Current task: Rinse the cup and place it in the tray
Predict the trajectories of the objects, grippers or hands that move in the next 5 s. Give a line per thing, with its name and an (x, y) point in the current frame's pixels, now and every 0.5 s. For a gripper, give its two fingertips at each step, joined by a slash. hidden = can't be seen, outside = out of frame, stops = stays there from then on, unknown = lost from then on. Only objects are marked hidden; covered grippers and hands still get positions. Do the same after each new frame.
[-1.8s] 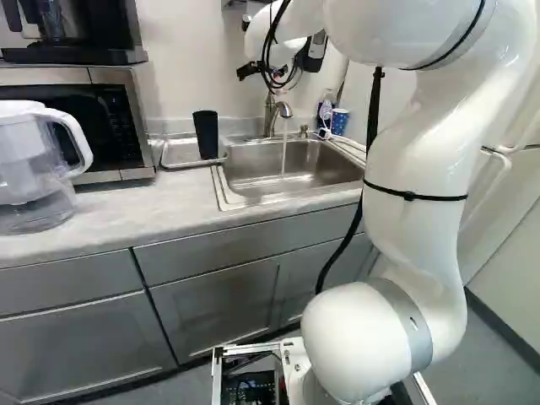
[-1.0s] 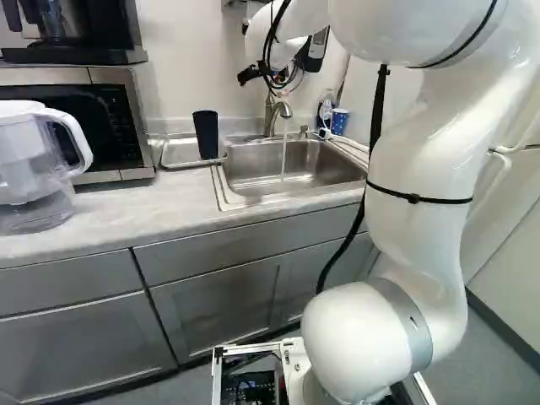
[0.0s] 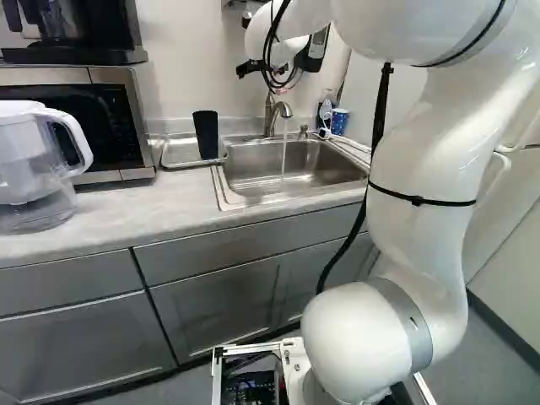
black gripper with orange tips: (240, 78)/(278, 78) (236, 77)/(273, 77) (237, 77)/(274, 77) (238, 80)/(275, 80) (241, 87)/(278, 85) (246, 92)/(282, 89) (245, 94)/(282, 91) (242, 95)/(281, 94) (239, 97)/(281, 97) (239, 102)/(283, 101) (241, 111)/(284, 109)

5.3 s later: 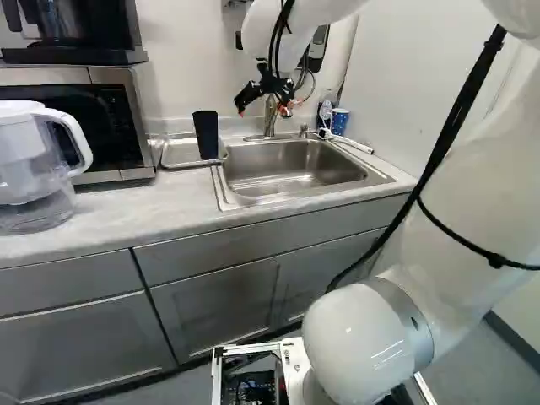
black gripper with orange tips: (242, 116)/(284, 114) (248, 128)/(287, 120) (263, 137)/(303, 133) (269, 139)/(309, 134) (270, 135)/(311, 129) (269, 116)/(309, 110) (267, 92)/(305, 89) (262, 70)/(302, 71) (258, 64)/(299, 66) (255, 72)/(295, 74) (249, 77)/(287, 79)

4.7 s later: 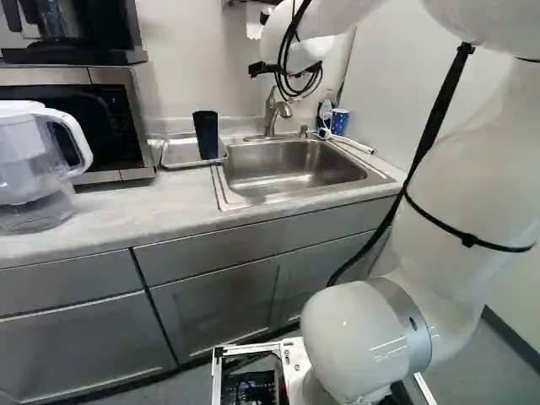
black gripper with orange tips: (254, 76)/(294, 78) (246, 77)/(283, 79) (241, 79)/(279, 81) (240, 83)/(278, 84) (240, 86)/(278, 86) (238, 80)/(276, 82) (233, 74)/(273, 76) (229, 75)/(273, 78) (228, 85)/(272, 87) (229, 102)/(273, 103) (233, 120)/(273, 120)

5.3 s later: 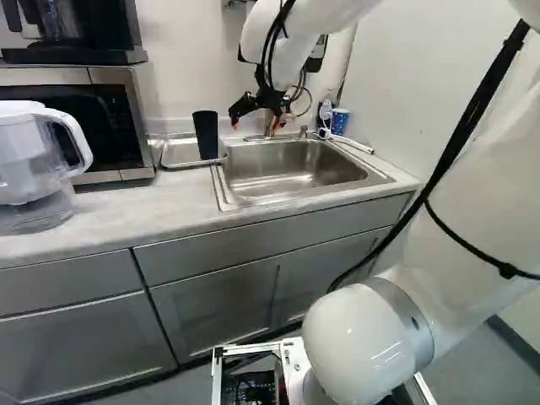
metal faucet handle: hidden hidden hidden (272, 96) (271, 96) (269, 94) (264, 92) (260, 91) (256, 90) stops
black gripper with orange tips: (235, 130)/(274, 130) (244, 136)/(284, 139) (253, 143)/(293, 147) (260, 148)/(301, 154) stops

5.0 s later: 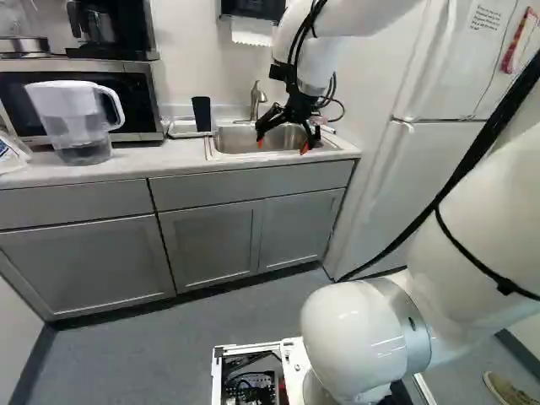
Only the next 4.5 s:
black gripper with orange tips: (260, 149)/(301, 154) (261, 150)/(302, 156) (262, 154)/(303, 159) (264, 160)/(304, 164) (268, 166)/(308, 169) (271, 172)/(312, 176) (274, 178)/(316, 182) (276, 183)/(320, 188) (277, 186)/(321, 192) (277, 186)/(322, 193)

